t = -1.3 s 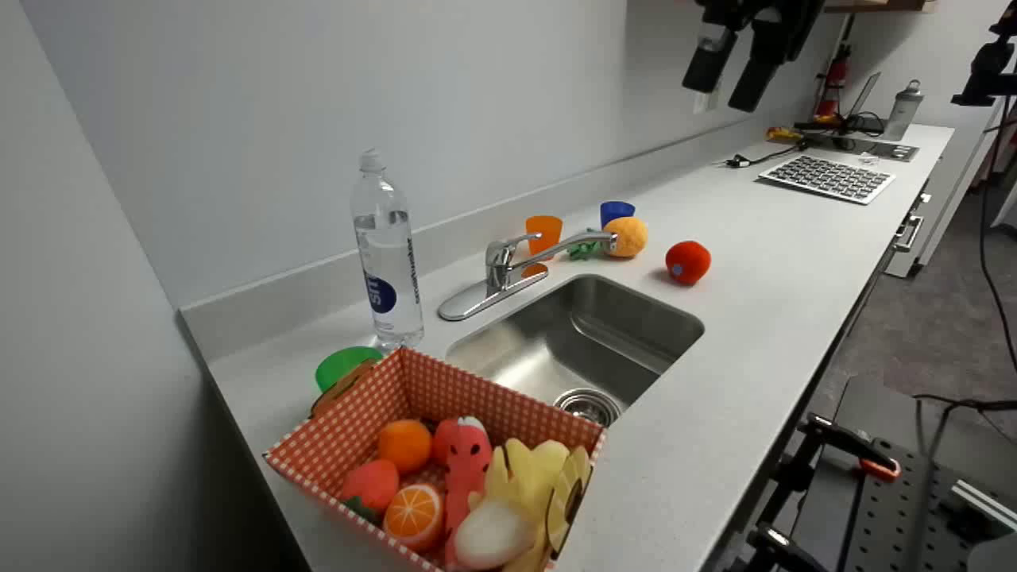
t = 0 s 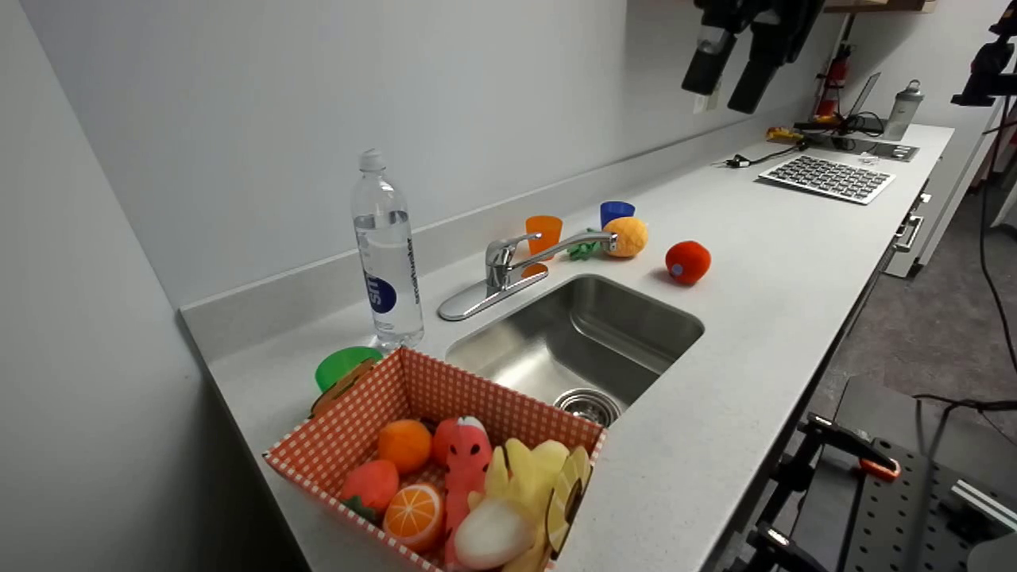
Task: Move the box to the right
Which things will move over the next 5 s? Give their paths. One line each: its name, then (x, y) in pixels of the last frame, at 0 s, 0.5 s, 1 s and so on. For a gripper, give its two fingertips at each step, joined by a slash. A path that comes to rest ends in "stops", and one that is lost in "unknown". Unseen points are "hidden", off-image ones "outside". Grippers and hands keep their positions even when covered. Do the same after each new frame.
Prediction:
red checkered box of toy fruit: (443, 472) (443, 472) (443, 472) (443, 472) (443, 472) (444, 473) (445, 473) (461, 477) (511, 481) (572, 449) (608, 419)
gripper: (740, 108)/(699, 93) (674, 128)/(628, 126) (586, 208)/(538, 223) (556, 293)/(512, 327) (531, 339)/(491, 385) (535, 376)/(501, 429) (531, 400)/(515, 426) (534, 412)/(531, 417) (585, 417)/(583, 422) (633, 388)/(631, 392) (664, 356)/(662, 360)

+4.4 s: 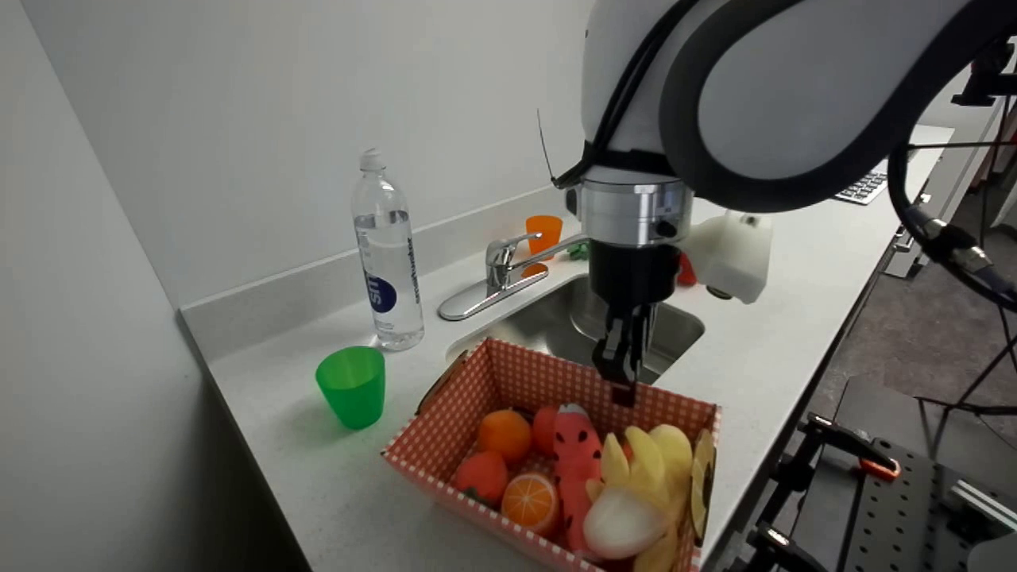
red checkered box of toy fruit: (564, 454) (601, 426) (631, 386) (626, 344) (620, 340) (623, 371) (622, 394) (606, 384) (596, 380) (589, 391) (589, 416)
gripper: (625, 395)/(623, 399) (659, 363)/(657, 367) (694, 334)/(691, 338) (703, 309)/(700, 312) (668, 290)/(664, 292) (685, 327)/(682, 329) (696, 337)/(693, 340) (674, 324)/(670, 326) (674, 329)/(671, 332) (660, 336)/(657, 339) (658, 371)/(655, 375)

